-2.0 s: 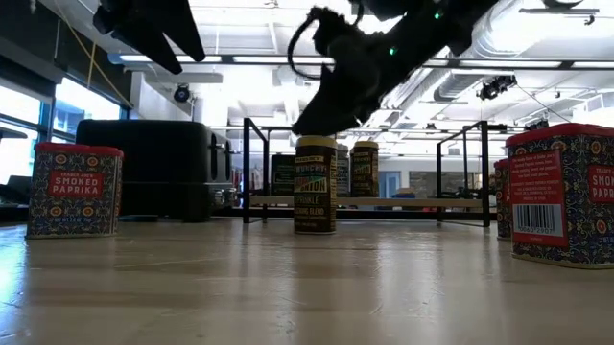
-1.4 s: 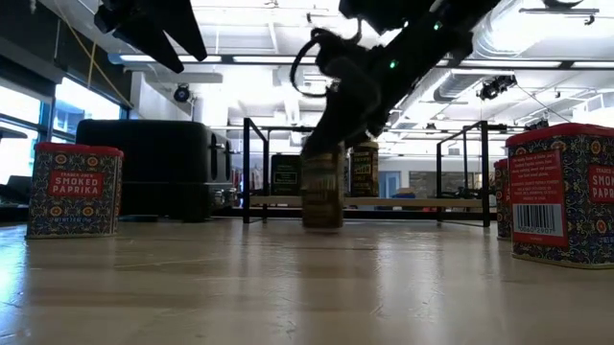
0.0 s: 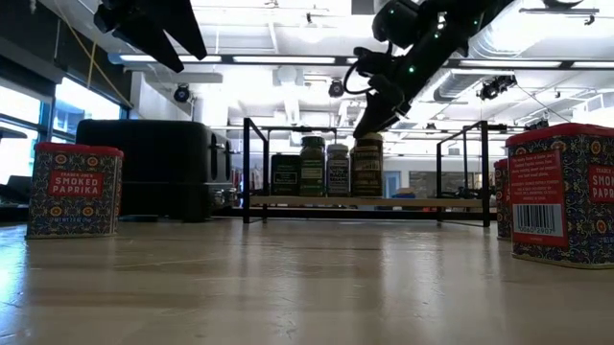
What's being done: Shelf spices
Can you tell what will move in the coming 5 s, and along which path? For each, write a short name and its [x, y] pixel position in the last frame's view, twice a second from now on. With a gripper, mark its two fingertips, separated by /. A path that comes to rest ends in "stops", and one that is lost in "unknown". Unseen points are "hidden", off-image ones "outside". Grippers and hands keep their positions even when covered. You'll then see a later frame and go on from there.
smoked paprika tin: [527, 199] [527, 199] [527, 199] [527, 199] [527, 199] [527, 199] [527, 199] [527, 199] hidden [450, 117] [415, 126]
robot's left gripper: [185, 69]/[205, 58] [185, 69]/[205, 58] [184, 67]/[204, 55] [186, 65]/[206, 53] [185, 60]/[204, 46] [190, 54]/[210, 43] [195, 62]/[217, 56] [198, 69]/[220, 68] [198, 69]/[220, 68] [198, 70]/[220, 68] [195, 75]/[216, 73]
robot's right gripper: [355, 137]/[361, 138] [358, 118]/[365, 117] [380, 137]/[375, 137] [368, 150]/[370, 149] [406, 89]/[398, 98] [516, 48]/[503, 73] [544, 113]/[548, 127] [518, 160]/[532, 162] [554, 193]/[551, 194] [481, 136]/[468, 141] [405, 109]/[400, 110]

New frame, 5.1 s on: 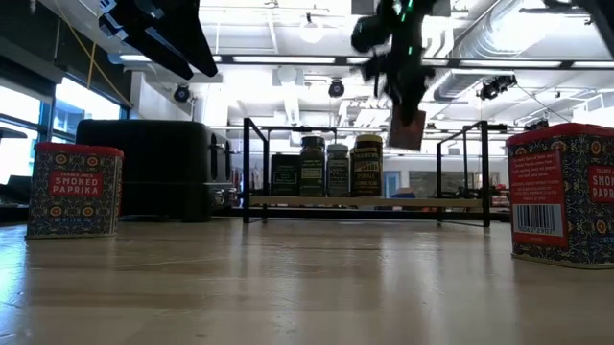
smoked paprika tin: [407, 128] [407, 170] [403, 179] stops
smoked paprika tin: [568, 196] [568, 196] [568, 196] [568, 196] [568, 196] [568, 196] [568, 196] [568, 196] [566, 196] [561, 195] [533, 176]
robot's left gripper: [194, 76]/[216, 73] [193, 77]/[214, 74] [192, 79]/[213, 76] [192, 79]/[213, 76] [192, 78]/[213, 76] [192, 78]/[213, 75] [193, 72]/[215, 68] [197, 67]/[220, 61] stops
robot's right gripper: [406, 124]/[401, 125] [409, 176]/[404, 176] [412, 176]/[404, 174] [405, 145]/[403, 146] [415, 172]/[414, 172] [415, 159]/[415, 159] [450, 33]/[449, 33] outside/[578, 27] [583, 97]/[506, 113] [594, 152]/[521, 156] [562, 161]/[509, 164]

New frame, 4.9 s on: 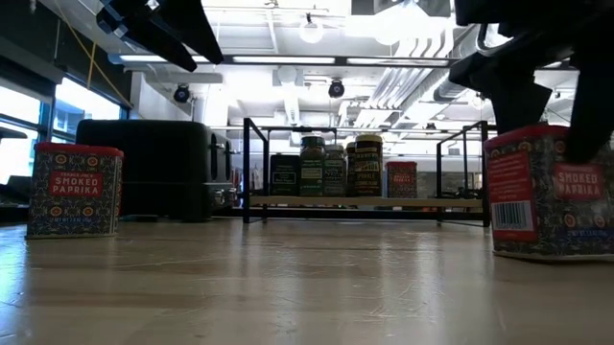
smoked paprika tin: [554, 193] [452, 109] [433, 136] [414, 164] [406, 176] stops
smoked paprika tin: [75, 191] [75, 191] [75, 191] [75, 191] [75, 191] [75, 191] [75, 191] [75, 191] [75, 191] [94, 191] [126, 191]
robot's left gripper: [198, 67]/[221, 60] [198, 67]/[222, 60] [198, 65]/[222, 58] [199, 65]/[222, 57] [199, 65]/[222, 57] [198, 64]/[221, 55] [197, 62]/[220, 53] [197, 62]/[220, 53] [160, 72]/[169, 57] outside [51, 180]/[37, 185]
robot's right gripper: [569, 162]/[512, 164] [462, 94]/[440, 95] [420, 142]/[413, 139] [406, 158]/[402, 153] [407, 163]/[402, 155] [418, 149]/[408, 148] [416, 177]/[413, 175] [411, 175]/[408, 172] [403, 116]/[402, 116] [424, 25]/[420, 30] [433, 11]/[429, 16]

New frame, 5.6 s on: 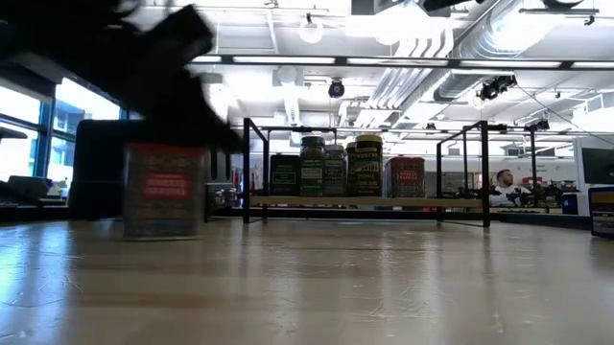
smoked paprika tin: [164, 191] [169, 192] [169, 192] [249, 193] [321, 193] [334, 196] [321, 201] [328, 185] [333, 139] [347, 82] [371, 52]
robot's left gripper: [236, 155]/[239, 155] [289, 87]/[290, 76] [62, 138]/[30, 119] [172, 188]/[170, 202] [324, 187]/[322, 196] [320, 187]/[318, 193] [300, 200]/[298, 208] [319, 181]/[320, 185] [324, 117]/[326, 111] [341, 58]/[345, 41] [345, 39]/[349, 16]
robot's right gripper: [428, 2]/[424, 9] [431, 4]/[427, 11] [431, 5]/[427, 12] [431, 4]/[427, 12] [433, 22]/[427, 30] [420, 121]/[414, 121] [403, 201]/[394, 196] [371, 173]/[366, 178] [369, 151]/[361, 158] [378, 104]/[371, 114] [367, 38]/[361, 55]

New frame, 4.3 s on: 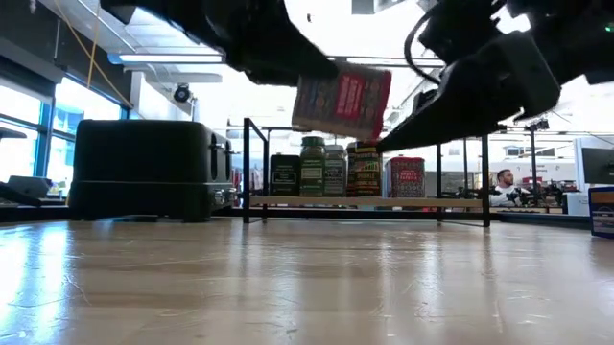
smoked paprika tin: [342, 100] [356, 57] [406, 66] [434, 127] [433, 173] [425, 174] [425, 174] [414, 174] stops
robot's left gripper: [331, 85]/[335, 74] [346, 41]/[350, 19] [337, 66]/[340, 45] [313, 105]/[319, 95] [310, 104]/[314, 92] [309, 105]/[313, 94] stops
robot's right gripper: [385, 147]/[375, 150] [367, 43]/[359, 62] [401, 52]/[394, 66] [443, 120]/[436, 120] [432, 171]/[426, 169] [419, 165]/[412, 161] [444, 126]/[438, 123] [439, 164]/[439, 163] [446, 158]/[446, 158] [417, 181]/[417, 181] [419, 181]/[419, 181]

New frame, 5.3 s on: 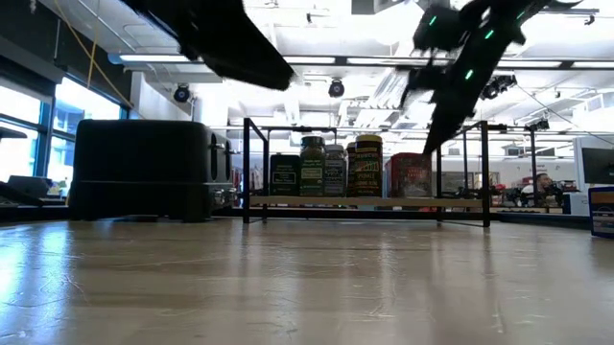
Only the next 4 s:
robot's left gripper: [295, 91]/[297, 80] [200, 28]/[194, 7] [180, 50]/[176, 37] [158, 45]/[154, 35] [159, 74]/[154, 66] [156, 83]/[150, 74] [157, 83]/[150, 74] [161, 87]/[156, 79] [161, 87]/[156, 79]
robot's right gripper: [425, 159]/[425, 159] [497, 37]/[497, 37] [551, 3]/[551, 3] outside [489, 58]/[489, 58] [489, 85]/[489, 85] stops

